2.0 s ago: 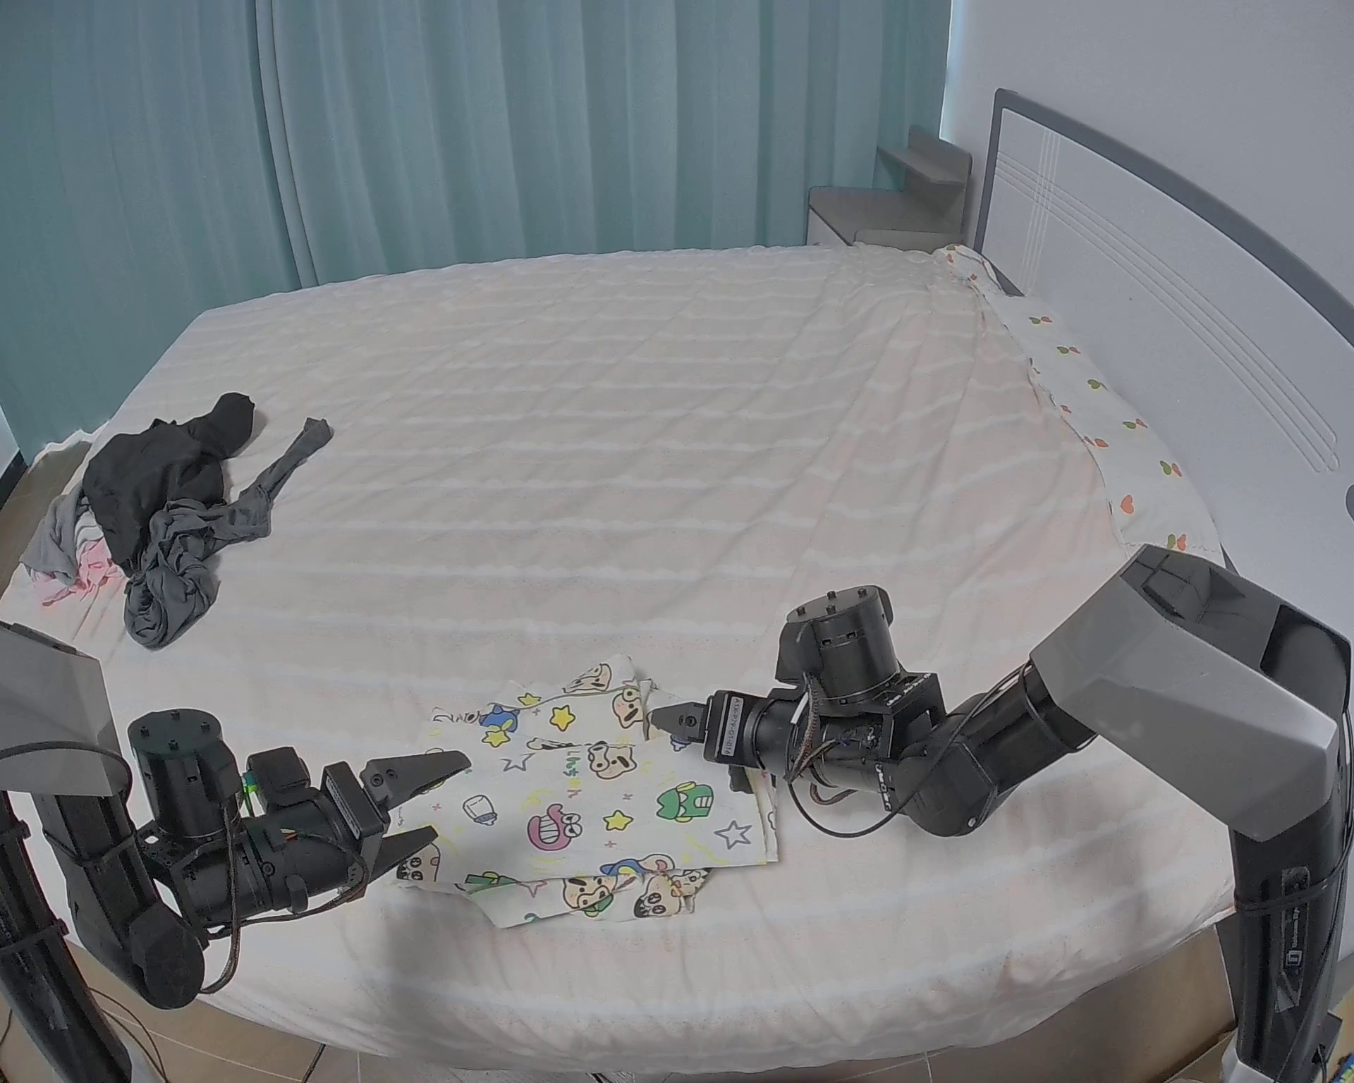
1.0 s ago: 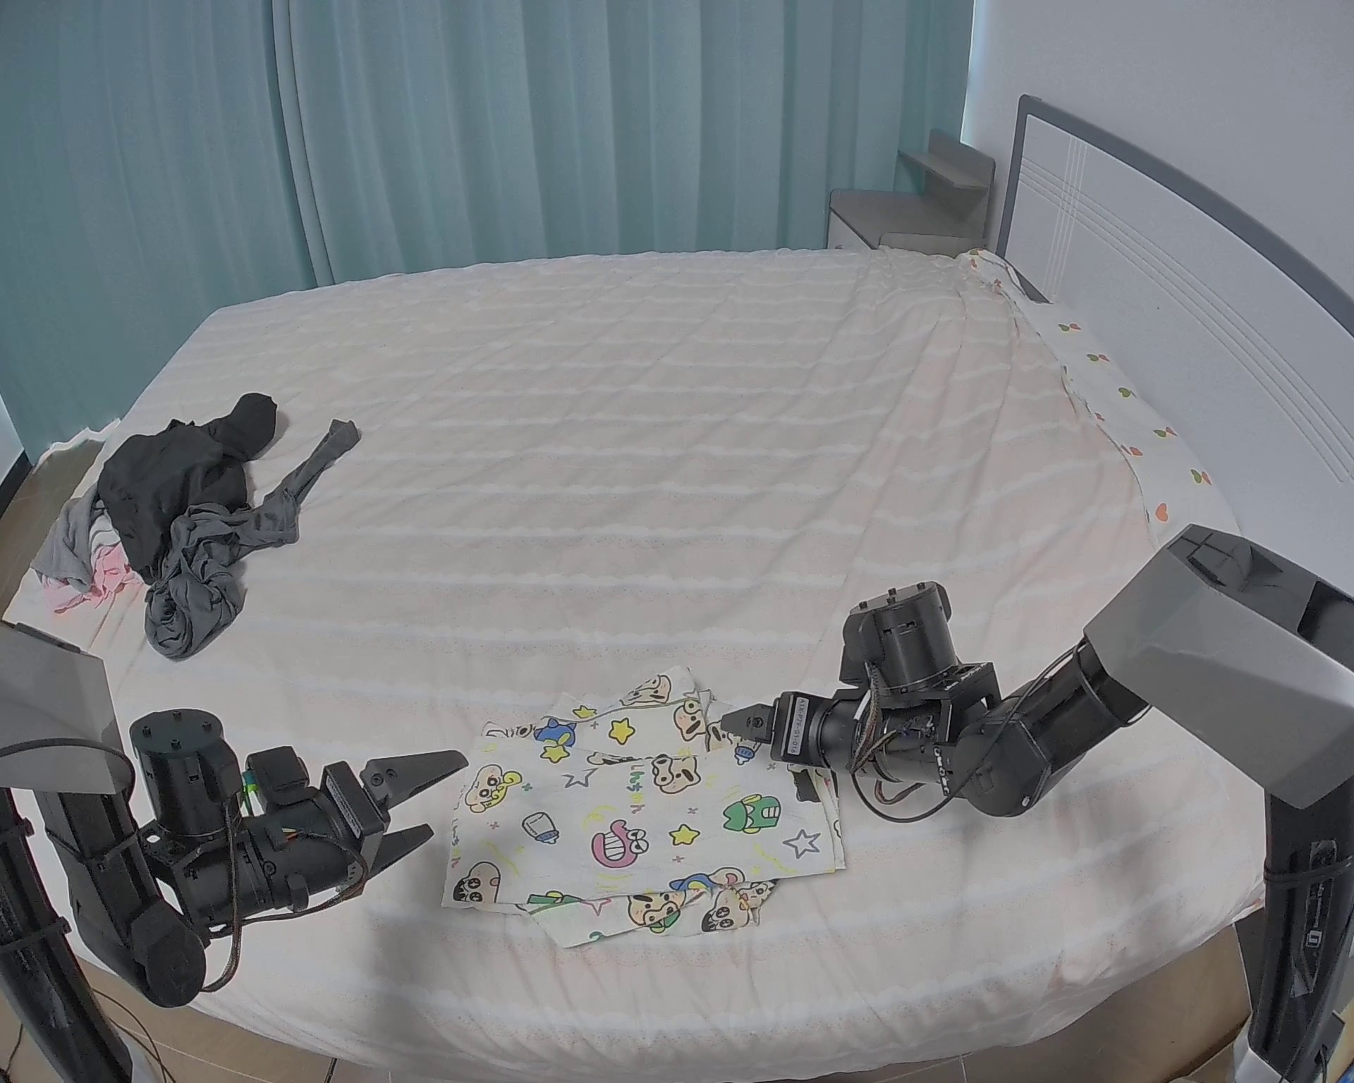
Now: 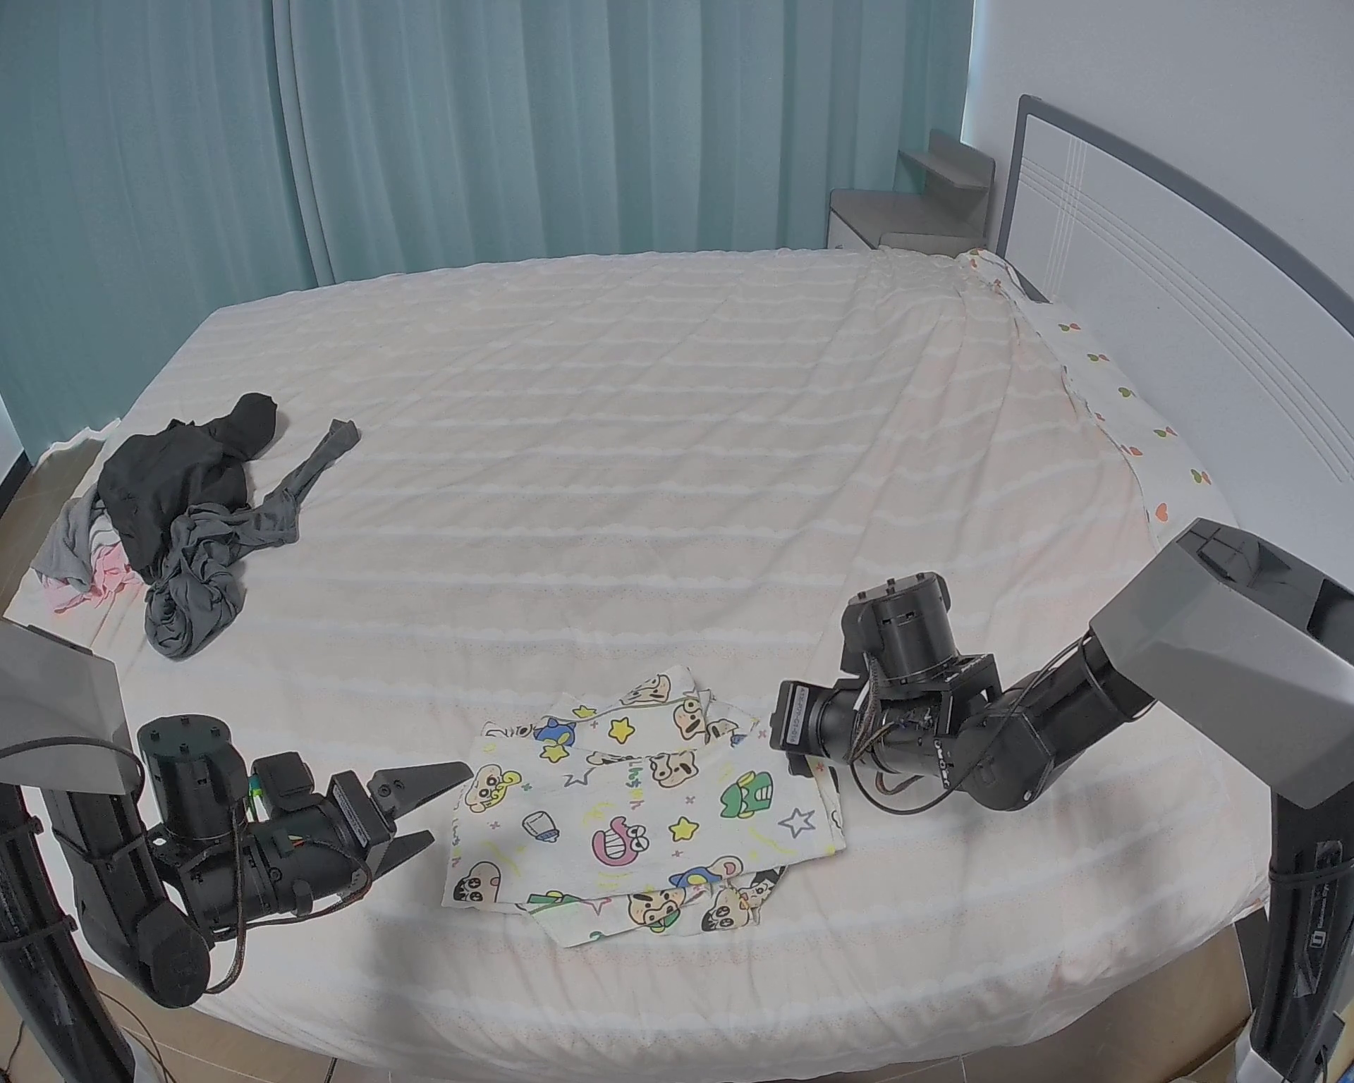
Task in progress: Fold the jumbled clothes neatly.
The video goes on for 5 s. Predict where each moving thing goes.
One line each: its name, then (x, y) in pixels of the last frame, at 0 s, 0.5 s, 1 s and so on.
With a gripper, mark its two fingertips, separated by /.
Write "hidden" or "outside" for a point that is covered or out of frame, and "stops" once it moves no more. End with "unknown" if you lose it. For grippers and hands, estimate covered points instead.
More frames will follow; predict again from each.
robot's left gripper: (426, 832)/(460, 770) (425, 831)/(460, 770) (427, 834)/(462, 773) (428, 836)/(462, 774) (429, 837)/(464, 776) (430, 839)/(465, 777) (430, 839)/(465, 778) (429, 839)/(465, 777) (430, 838)/(465, 777) (426, 834)/(462, 773) (394, 830)/(461, 805)
robot's right gripper: (772, 705)/(776, 706) (782, 645)/(786, 646) (784, 680)/(794, 683) (782, 731)/(863, 748) (766, 762)/(847, 771) (758, 791)/(808, 793) (803, 790)/(806, 790) (835, 793)/(839, 793) (839, 848)/(843, 848) (831, 883)/(846, 883) (800, 847)/(881, 848)

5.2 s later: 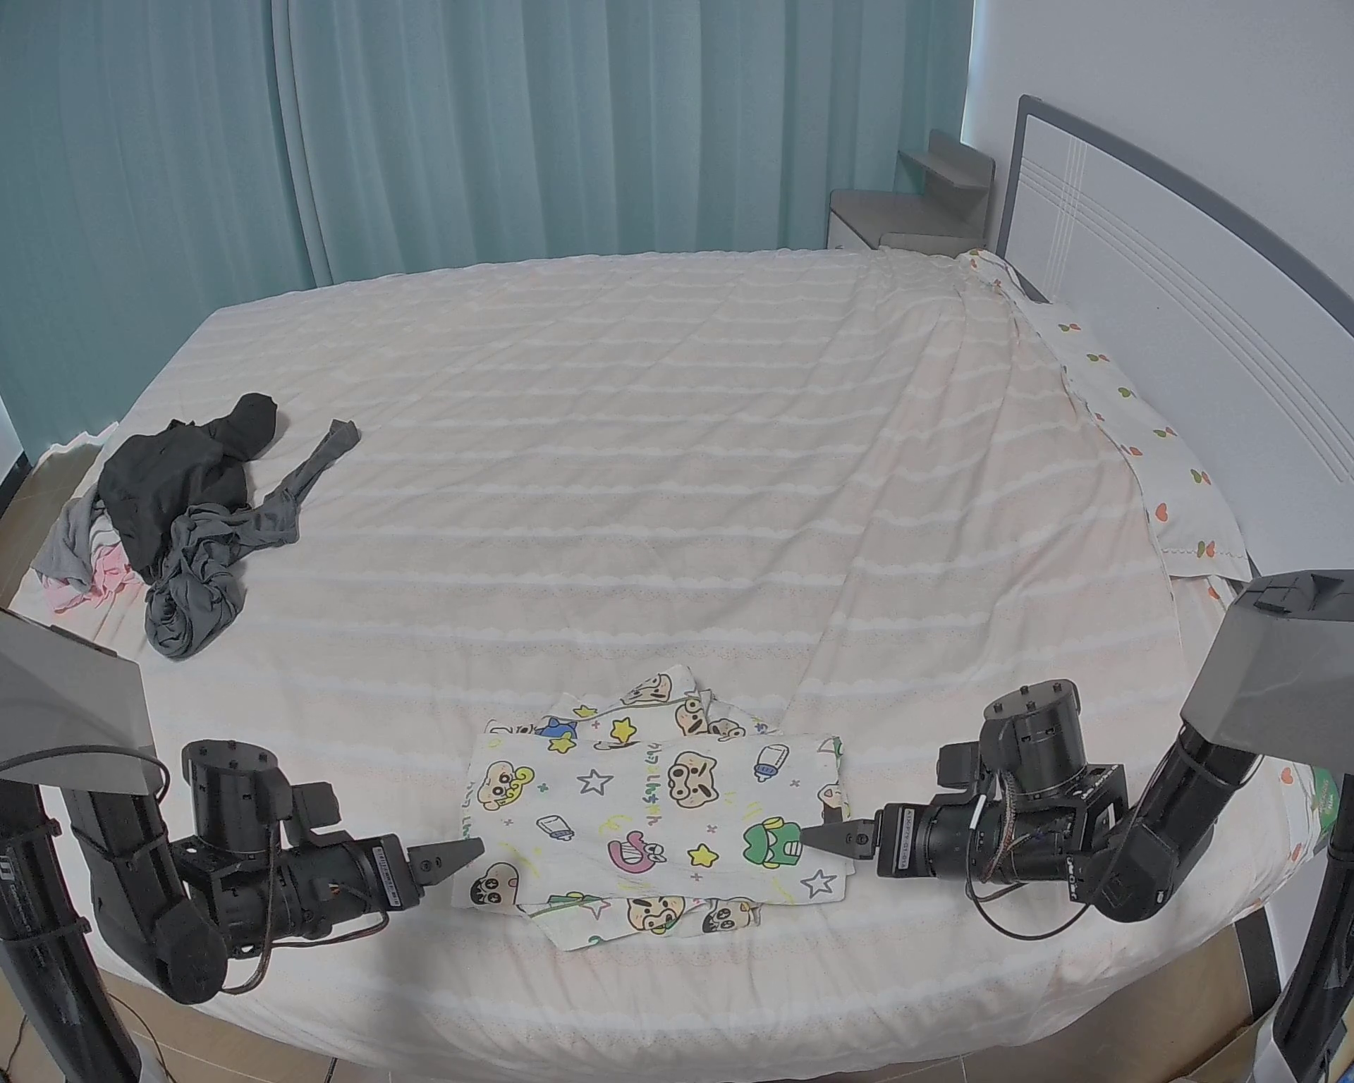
robot's left gripper: (399, 854)/(475, 842) (440, 803)/(518, 785) (459, 818)/(535, 801) (478, 819)/(551, 803) (487, 820)/(561, 805) (489, 818)/(563, 803) (523, 813)/(531, 811) (522, 796)/(527, 795) (521, 774)/(525, 772) stops
robot's right gripper: (802, 825)/(882, 829) (789, 813)/(868, 820) (788, 819)/(867, 827) (838, 790)/(909, 806) (797, 802)/(869, 819) (724, 806)/(802, 819) (752, 816)/(757, 816) stops

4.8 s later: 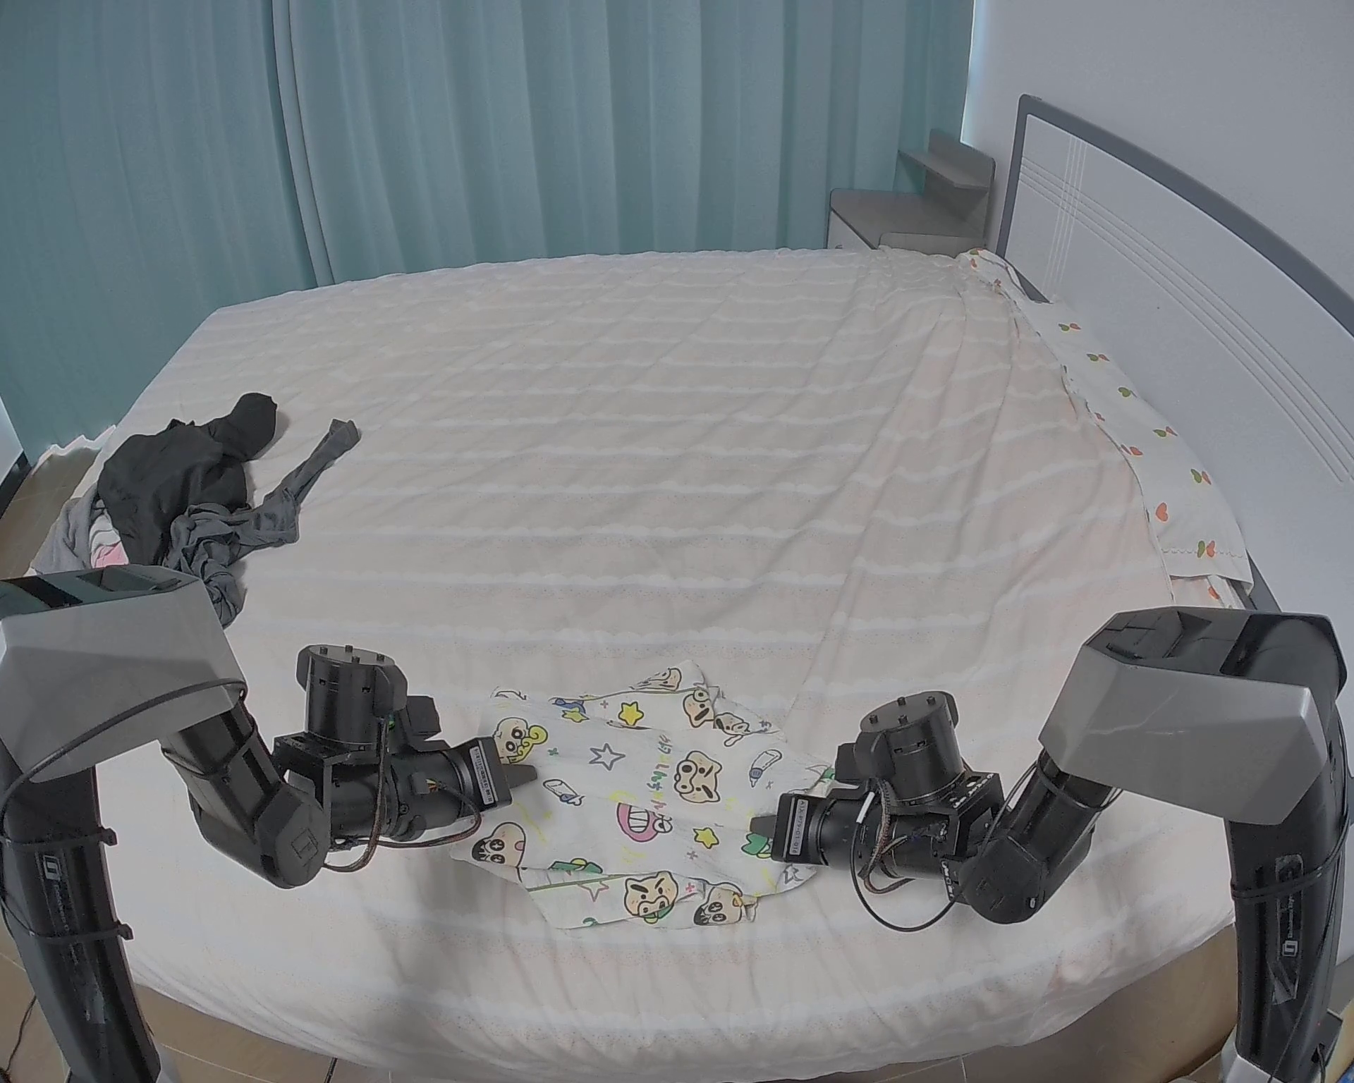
white cartoon-print garment: (647, 800) (644, 800) (631, 800) (621, 803) (611, 805) (613, 814) (620, 825) stops
robot's left gripper: (519, 767)/(523, 765) (515, 768)/(520, 766) (504, 768)/(509, 766) (491, 772)/(496, 771) (487, 774)/(492, 772) (484, 790)/(489, 788) (488, 812)/(499, 809) (425, 830)/(501, 804) (343, 789)/(410, 755) (271, 733)/(328, 693) (176, 782)/(234, 765)
robot's right gripper: (754, 813)/(759, 814) (748, 807)/(754, 807) (729, 808)/(734, 808) (711, 810)/(716, 810) (708, 808)/(714, 808) (715, 812)/(721, 813) (717, 826)/(729, 827) (727, 831)/(812, 844) (878, 730)/(957, 762) (1126, 720)/(1172, 760) (1293, 760)/(1319, 779)

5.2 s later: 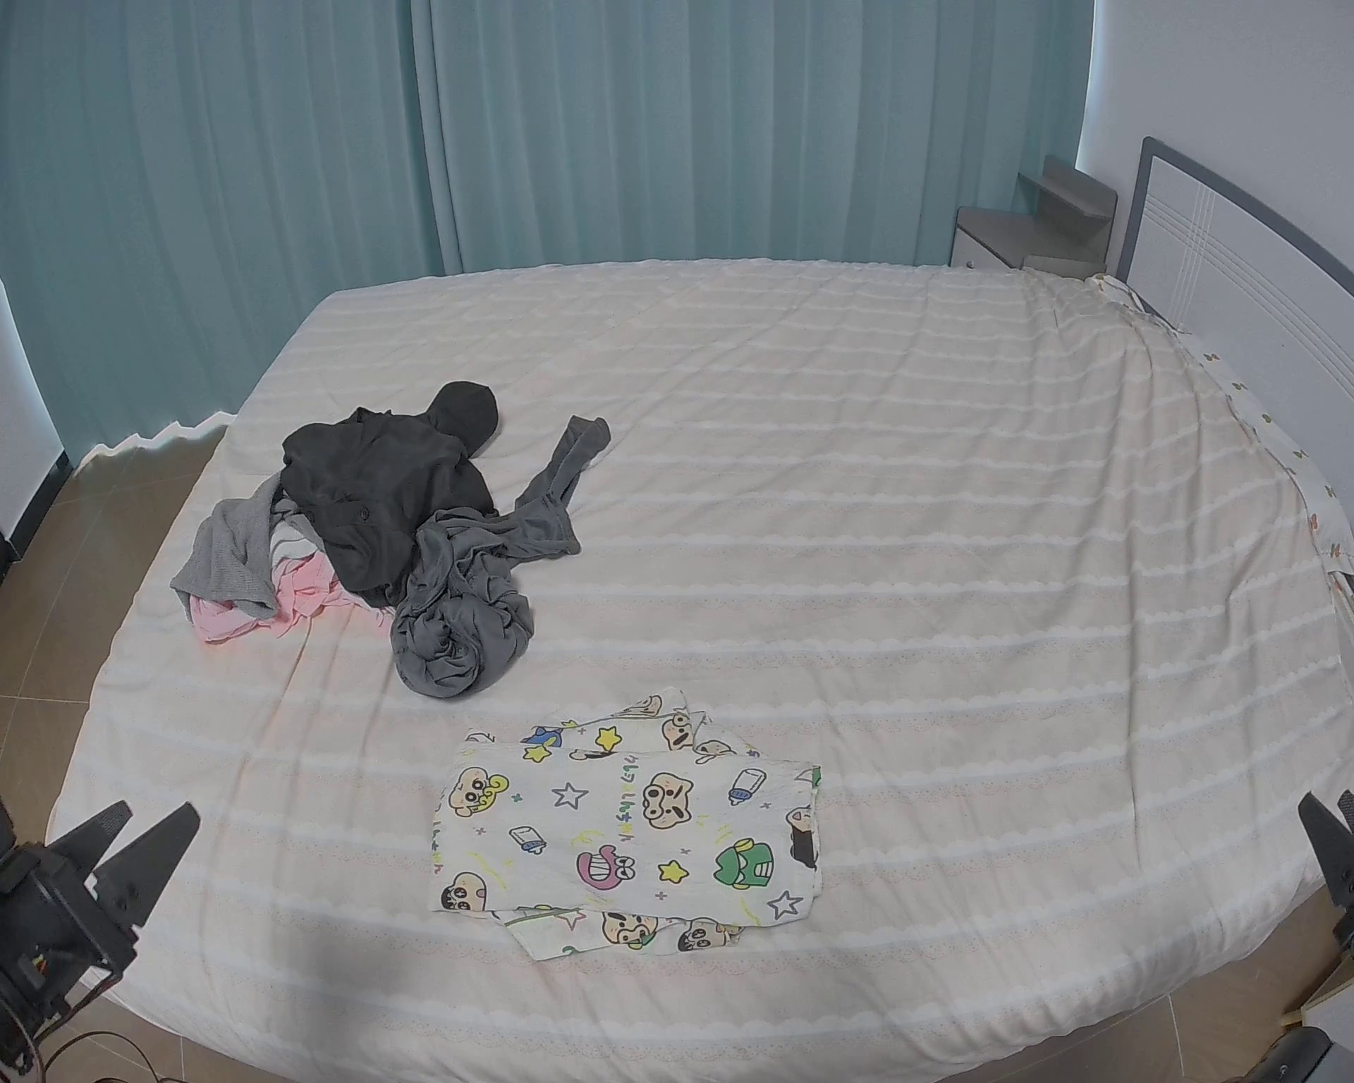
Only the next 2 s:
robot's left gripper: (119, 813)/(180, 820) (36, 889)/(136, 937) (26, 891)/(123, 934) (36, 893)/(133, 942) (51, 907)/(137, 945)
robot's right gripper: (1311, 790)/(1346, 790) (1297, 865)/outside (1288, 890)/outside (1272, 912)/(1344, 850) (1285, 898)/outside

